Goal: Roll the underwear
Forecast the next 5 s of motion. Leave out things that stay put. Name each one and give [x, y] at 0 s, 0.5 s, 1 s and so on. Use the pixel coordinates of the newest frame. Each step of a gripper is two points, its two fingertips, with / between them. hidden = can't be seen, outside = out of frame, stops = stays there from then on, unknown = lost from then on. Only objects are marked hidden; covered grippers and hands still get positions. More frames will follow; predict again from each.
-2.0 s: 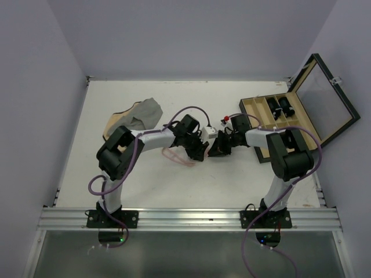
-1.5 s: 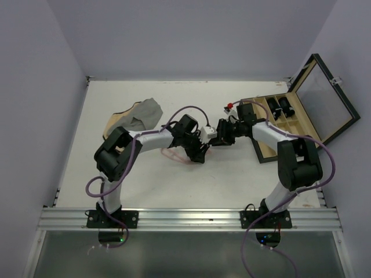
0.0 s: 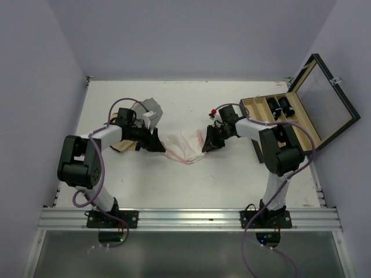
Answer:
robot's left gripper: [160, 146]/[165, 150] [161, 146]/[167, 149] [161, 146]/[167, 149] [160, 145]/[167, 148] [160, 145]/[167, 147] [160, 144]/[167, 147] [158, 139]/[164, 145] [179, 142]/[181, 146] [187, 158]/[190, 162] [187, 161]/[189, 164] [185, 154]/[189, 164]
robot's right gripper: [203, 151]/[204, 151] [203, 151]/[203, 151] [203, 151]/[204, 151] [205, 147]/[205, 147] [207, 148]/[207, 148] [206, 154]/[206, 154] [204, 157]/[205, 157] [202, 156]/[204, 157] [202, 157]/[204, 157] [204, 142]/[208, 142] [195, 137]/[196, 137]

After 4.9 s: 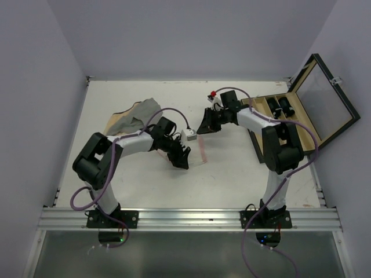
white underwear with pink trim: [184, 151] [181, 154] [185, 155] [188, 157] [188, 159] [189, 160] [188, 160] [187, 160] [187, 159] [186, 157] [186, 156]
robot's left gripper: [185, 159]/[188, 167] [183, 139]/[188, 145] [166, 139]/[171, 140] [166, 138]/[170, 141] [170, 142]/[173, 144] [166, 153]/[168, 154] [164, 151]/[167, 153] [169, 147]/[171, 150] [168, 153]/[171, 154] [169, 138]/[171, 143] [188, 163]/[190, 167]
robot's right gripper: [197, 133]/[198, 133] [193, 144]/[194, 145] [199, 146]/[200, 147] [202, 148]/[203, 149] [199, 143]/[200, 143] [198, 147]/[200, 147] [198, 146]/[200, 147] [193, 149]/[196, 150] [195, 162]/[198, 163] [194, 147]/[196, 147] [198, 167]/[200, 167]

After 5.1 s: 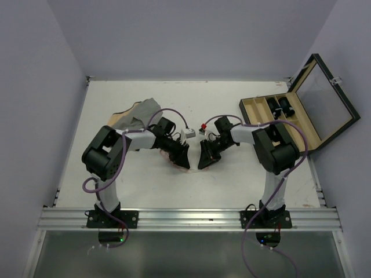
white underwear with pink trim: [185, 156] [185, 156] [185, 156] [185, 156] [185, 156] [185, 157] [185, 160] [185, 164] [185, 168] stops
robot's left gripper: [188, 164]/[190, 168] [185, 143]/[187, 156] [189, 167]/[186, 178] [189, 166]/[186, 174] [188, 167]/[185, 175] [188, 170]/[187, 173] [189, 177]/[189, 177] [187, 179]/[187, 179] [186, 184]/[186, 184] [188, 177]/[188, 177] [190, 166]/[190, 166]
robot's right gripper: [198, 168]/[200, 168] [196, 148]/[198, 148] [191, 152]/[193, 152] [191, 156]/[193, 156] [191, 153]/[193, 152] [190, 157]/[192, 156] [191, 168]/[192, 167] [194, 174]/[196, 173] [185, 151]/[186, 150] [185, 160]/[187, 159] [186, 165]/[188, 164]

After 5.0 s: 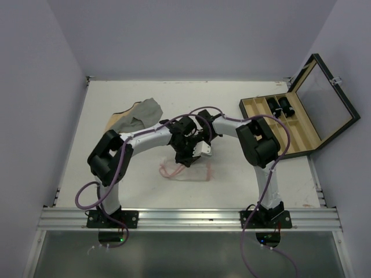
white underwear with pink trim: [186, 170] [186, 170] [186, 167] [186, 165] [185, 165] [185, 165] [185, 166] [185, 166] [185, 165] [182, 159] [183, 156]
robot's left gripper: [190, 166]/[190, 166] [188, 165]/[188, 165] [188, 162]/[188, 162] [188, 160]/[188, 160] [189, 159]/[189, 159] [186, 161]/[186, 161] [190, 159]/[190, 159] [187, 159]/[187, 159] [186, 159]/[186, 159] [182, 148]/[182, 156] [185, 131]/[186, 142]
robot's right gripper: [186, 165]/[188, 164] [187, 165]/[188, 164] [183, 154]/[185, 153] [181, 156]/[183, 155] [181, 160]/[183, 159] [181, 160]/[182, 159] [180, 161]/[182, 161] [180, 161]/[181, 161] [179, 160]/[181, 160] [184, 145]/[187, 144] [197, 140]/[200, 140]

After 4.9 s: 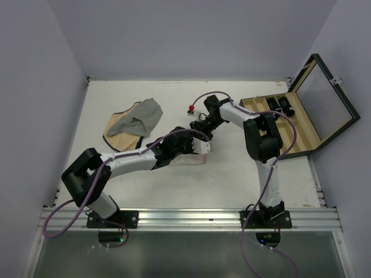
white underwear with pink trim: [183, 156] [183, 156] [183, 156] [186, 168] [186, 156] [186, 156] [181, 156] stops
robot's left gripper: [186, 131]/[188, 142] [175, 131]/[178, 142] [166, 156]/[166, 158] [167, 167]/[168, 168] [182, 132]/[184, 137] [171, 145]/[174, 149] [171, 145]/[175, 150] [170, 141]/[173, 146] [176, 154]/[179, 158] [178, 159]/[178, 159] [180, 157]/[180, 157]
robot's right gripper: [192, 149]/[195, 148] [201, 132]/[204, 130] [197, 145]/[197, 145] [199, 168]/[199, 168] [199, 161]/[199, 161] [201, 155]/[201, 155] [186, 165]/[186, 165] [186, 157]/[187, 157] [188, 164]/[188, 165] stops

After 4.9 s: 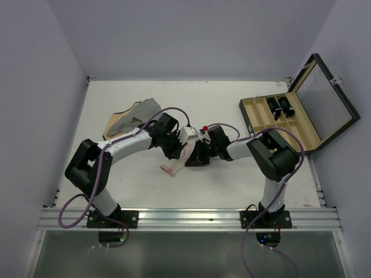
robot's left gripper: [179, 158]/[179, 158] [183, 163]/[183, 163] [183, 168]/[183, 170] [184, 166]/[185, 169] [182, 163]/[184, 169] [181, 160]/[181, 162] [182, 172]/[183, 172] [183, 171]/[183, 171] [183, 171]/[183, 171] [181, 147]/[185, 153] [156, 105]/[169, 122]
robot's right gripper: [185, 164]/[186, 165] [185, 164]/[186, 165] [191, 157]/[191, 157] [184, 148]/[184, 148] [181, 156]/[182, 156] [179, 156]/[179, 156] [179, 157]/[179, 157] [180, 147]/[182, 148] [177, 142]/[179, 143] [174, 136]/[175, 137] [172, 135]/[175, 135]

